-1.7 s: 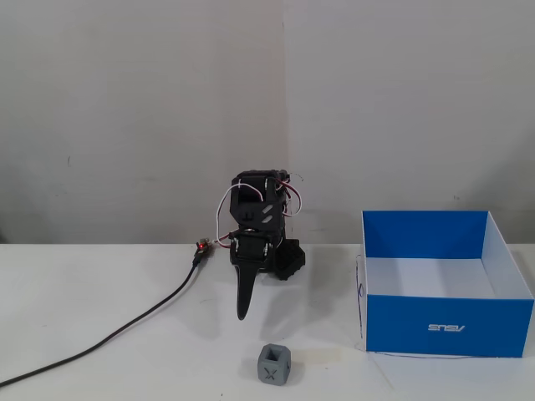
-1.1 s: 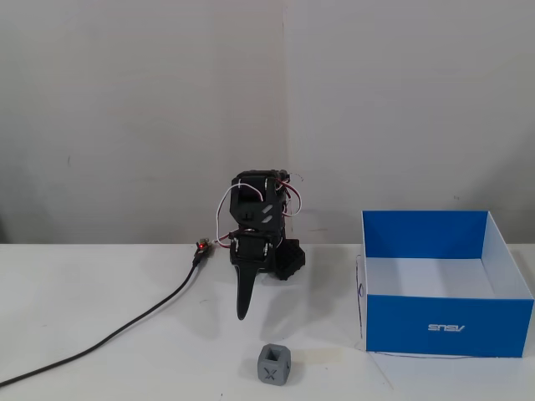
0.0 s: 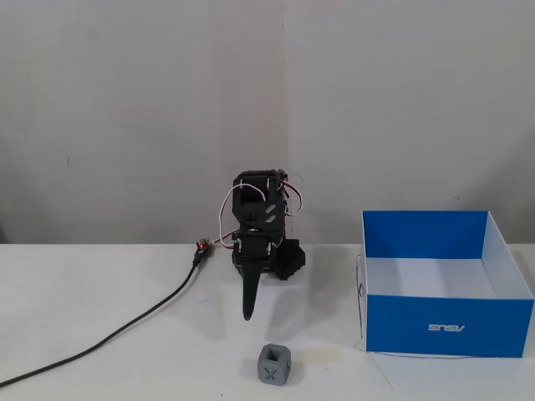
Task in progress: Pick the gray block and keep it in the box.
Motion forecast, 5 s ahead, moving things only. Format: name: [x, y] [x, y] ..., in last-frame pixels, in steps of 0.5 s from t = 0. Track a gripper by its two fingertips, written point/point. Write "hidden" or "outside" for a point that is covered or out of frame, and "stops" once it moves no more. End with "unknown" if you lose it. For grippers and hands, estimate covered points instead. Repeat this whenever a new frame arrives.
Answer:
gripper: [252, 321]/[252, 321] [255, 319]/[255, 319] [256, 315]/[256, 315] [261, 313]/[261, 313] [267, 323]/[267, 323] [271, 326]/[267, 329] [278, 329]/[270, 338] [279, 332]/[268, 343] [281, 337]/[268, 350] [282, 342]/[269, 357] [282, 347]/[269, 364]

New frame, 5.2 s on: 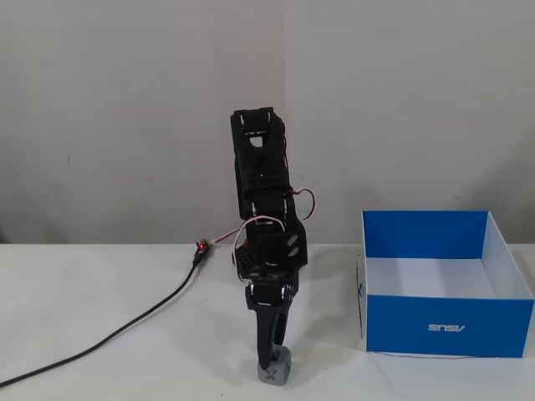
gray block: [274, 364] [274, 365] [274, 365] [276, 359] [299, 333] [356, 280] [409, 234] [431, 233] [451, 258] [461, 273] [461, 273]
gripper: [282, 350]/[269, 368] [283, 358]/[270, 377] [284, 363]/[273, 379] [285, 365]/[277, 376] [293, 343]/[285, 350] [343, 281]/[343, 281] [405, 241]/[415, 237] [422, 241]/[438, 240] [424, 235]/[457, 230] [403, 250]/[407, 250] [296, 299]/[296, 300]

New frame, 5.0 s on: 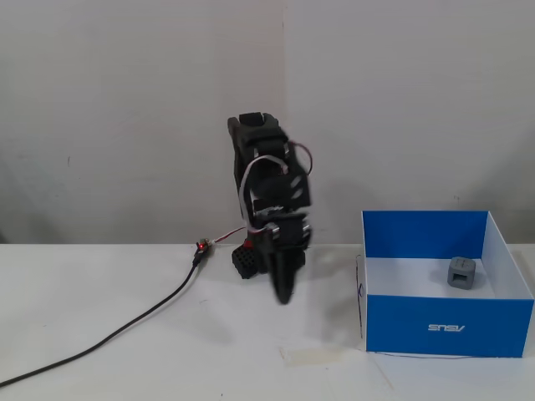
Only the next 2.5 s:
gripper: [296, 299]/[296, 300] [245, 308]/[245, 308] [238, 313]/[238, 313] [239, 319]/[239, 319] stops

